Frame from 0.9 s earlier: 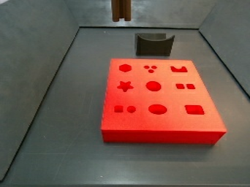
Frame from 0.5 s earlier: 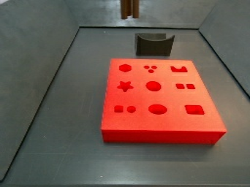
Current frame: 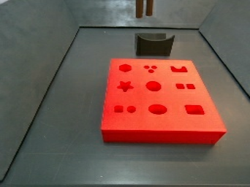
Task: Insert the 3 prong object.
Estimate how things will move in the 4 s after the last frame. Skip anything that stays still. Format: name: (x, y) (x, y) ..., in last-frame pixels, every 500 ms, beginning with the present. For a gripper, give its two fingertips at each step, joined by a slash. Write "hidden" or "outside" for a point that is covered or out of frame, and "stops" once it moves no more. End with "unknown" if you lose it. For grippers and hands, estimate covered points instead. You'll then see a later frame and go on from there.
brown three-prong peg: (146, 0) (152, 6) (159, 26) (162, 34) (162, 42) (160, 46) (157, 49) (151, 52) (152, 65)
gripper: outside outside (166, 16)/(155, 21) (168, 26)/(156, 30) (169, 37)/(159, 42) (166, 37)/(159, 43) (162, 39)/(156, 45) (156, 44)/(150, 51) (156, 59)/(150, 65)

